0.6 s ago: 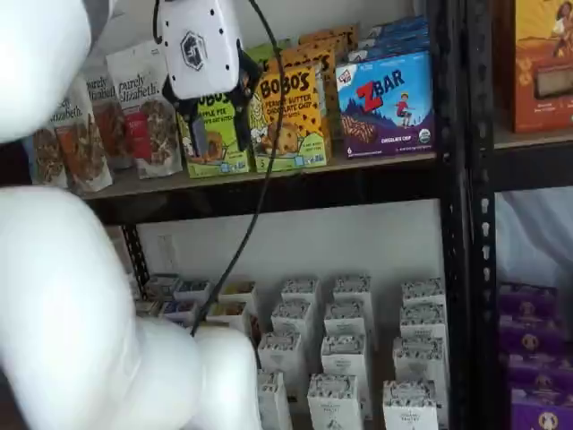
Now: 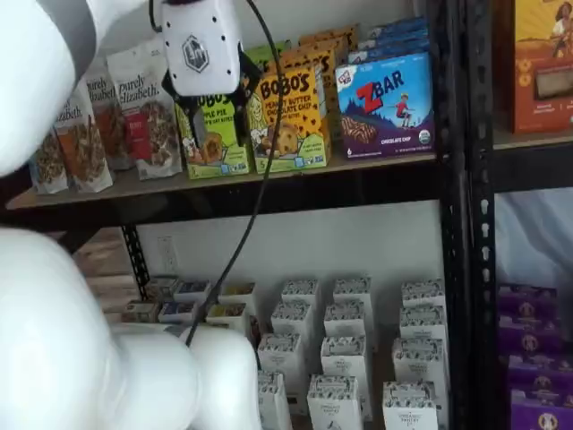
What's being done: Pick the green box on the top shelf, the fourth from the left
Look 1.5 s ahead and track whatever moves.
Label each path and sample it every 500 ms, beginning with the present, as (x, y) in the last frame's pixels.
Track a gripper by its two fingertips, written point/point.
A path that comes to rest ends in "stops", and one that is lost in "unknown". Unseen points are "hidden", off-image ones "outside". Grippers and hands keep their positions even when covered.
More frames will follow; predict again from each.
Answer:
white gripper with black fingers: (199, 149)/(241, 146) (200, 142)/(241, 140) (200, 132)/(240, 130) (196, 125)/(233, 123)

